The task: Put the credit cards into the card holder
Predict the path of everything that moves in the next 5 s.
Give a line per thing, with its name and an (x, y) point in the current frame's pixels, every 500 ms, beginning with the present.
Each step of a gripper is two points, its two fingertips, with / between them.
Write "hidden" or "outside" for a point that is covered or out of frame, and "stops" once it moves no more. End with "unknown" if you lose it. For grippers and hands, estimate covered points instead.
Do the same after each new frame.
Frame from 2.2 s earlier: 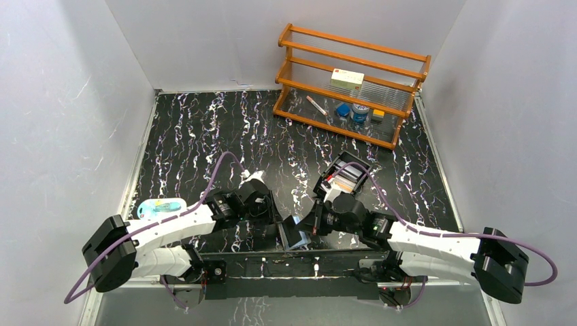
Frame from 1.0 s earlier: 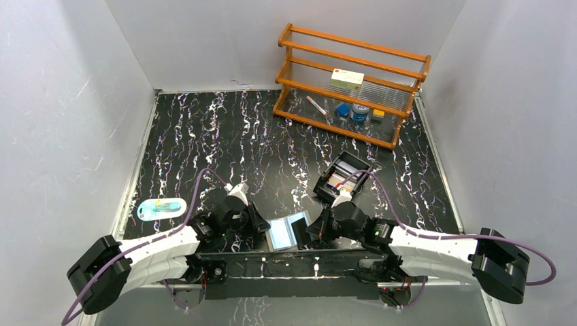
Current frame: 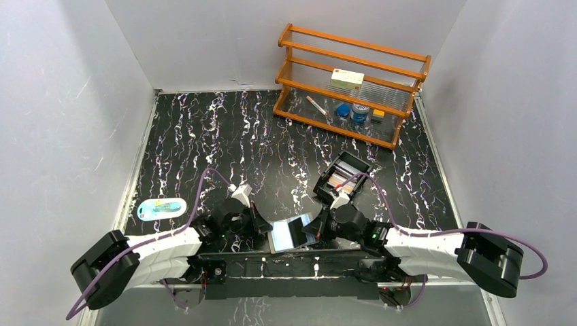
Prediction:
black credit card: (298, 232) (296, 231) (294, 231) (294, 231) (287, 233) (284, 232) (283, 232) (282, 232) stops
robot's right gripper: (303, 228)/(303, 228) (302, 228)/(302, 228) (300, 228)/(300, 228) (300, 229)/(300, 229) (292, 230)/(294, 231) (288, 229)/(291, 230) (287, 228)/(294, 229) (281, 228)/(287, 228) (281, 227)/(288, 228) (291, 226)/(295, 227) (300, 185)/(308, 183)

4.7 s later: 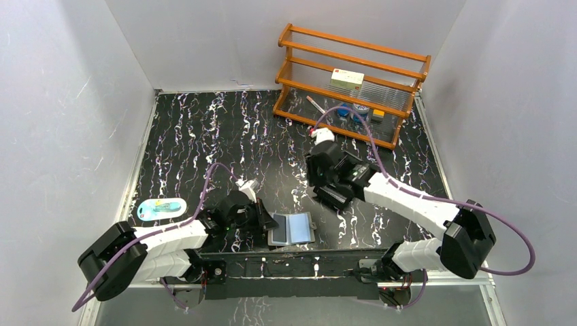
robot's right gripper: (308, 177)/(316, 174) (342, 169)/(350, 163) (337, 176)/(348, 168) (337, 175)/(344, 171) (341, 173)/(341, 173) (339, 174)/(348, 168) (338, 178)/(348, 169) (338, 177)/(345, 172) (342, 176)/(345, 174) (347, 174)/(348, 173) (351, 163)/(351, 163)

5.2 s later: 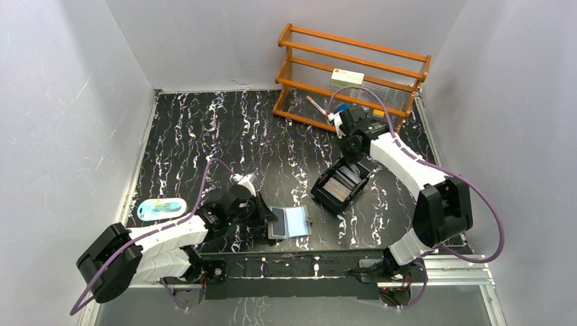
silver credit card: (352, 167) (330, 182) (307, 197) (293, 202) (291, 200) (290, 200) (291, 202) (292, 206) (282, 220) (277, 226) (277, 226)
robot's left gripper: (276, 218)/(277, 218) (269, 213)/(275, 212) (265, 210)/(273, 208) (278, 202)/(288, 199) (283, 201)/(292, 198) (281, 201)/(291, 199) (284, 200)/(289, 199) (287, 205)/(288, 205) (277, 221)/(278, 221) stops
robot's right gripper: (351, 161)/(351, 161) (341, 157)/(341, 157) (311, 193)/(311, 193) (296, 197)/(296, 197) (295, 195)/(295, 195) (297, 195)/(297, 195) (296, 197)/(296, 197) (298, 197)/(303, 199) (296, 211)/(304, 210) (300, 220)/(304, 219) (306, 222)/(308, 222)

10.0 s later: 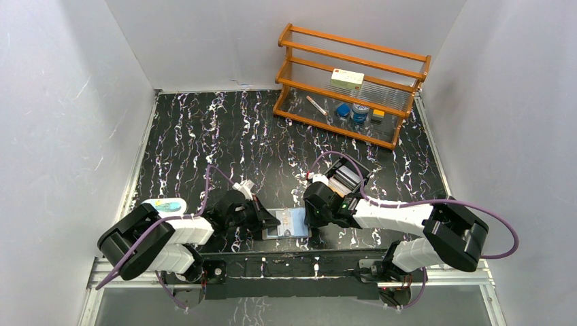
silver credit card: (285, 222) (291, 222) (292, 222) (293, 222) (293, 222) stops
robot's left gripper: (279, 222)/(280, 221) (286, 220)/(287, 220) (283, 217)/(289, 215) (284, 219)/(290, 216) (287, 219)/(293, 217) (284, 219)/(292, 217) (288, 219)/(295, 217) (292, 222)/(299, 219) (279, 215)/(292, 212) (260, 219)/(277, 216) (265, 222)/(271, 222)
robot's right gripper: (305, 222)/(308, 221) (305, 222)/(308, 221) (302, 220)/(306, 220) (304, 221)/(308, 220) (304, 221)/(308, 220) (311, 220)/(314, 219) (311, 221)/(313, 220) (310, 220)/(313, 220) (308, 216)/(313, 215) (296, 214)/(306, 213) (297, 217)/(306, 217)

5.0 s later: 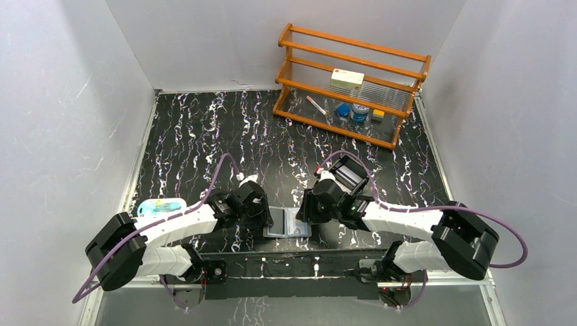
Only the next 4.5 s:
silver credit card: (298, 222) (299, 222) (299, 222) (292, 221) (282, 223) stops
robot's right gripper: (297, 216)/(307, 216) (294, 217)/(304, 217) (293, 217)/(304, 217) (280, 214)/(288, 215) (281, 211)/(290, 211) (322, 172)/(336, 167) (339, 178)/(352, 168) (336, 181)/(349, 171) (335, 182)/(343, 175) (336, 182)/(344, 176)

